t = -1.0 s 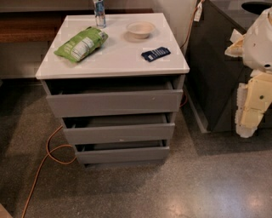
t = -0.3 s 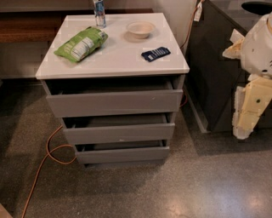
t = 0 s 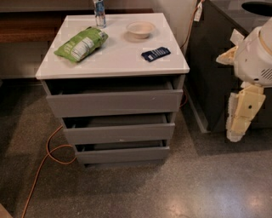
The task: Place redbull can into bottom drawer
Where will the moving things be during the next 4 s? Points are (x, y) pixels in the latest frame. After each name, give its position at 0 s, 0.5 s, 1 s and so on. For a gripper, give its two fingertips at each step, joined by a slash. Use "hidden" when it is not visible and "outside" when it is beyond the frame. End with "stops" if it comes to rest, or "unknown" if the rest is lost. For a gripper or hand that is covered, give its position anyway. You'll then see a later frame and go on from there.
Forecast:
robot gripper: (217, 60)/(233, 141) (205, 75)/(219, 151) (194, 87)/(207, 159) (184, 97)/(195, 164) (175, 104)/(184, 167) (168, 110)/(175, 170) (159, 120)/(167, 176) (157, 124)/(166, 179) (154, 130)/(165, 182)

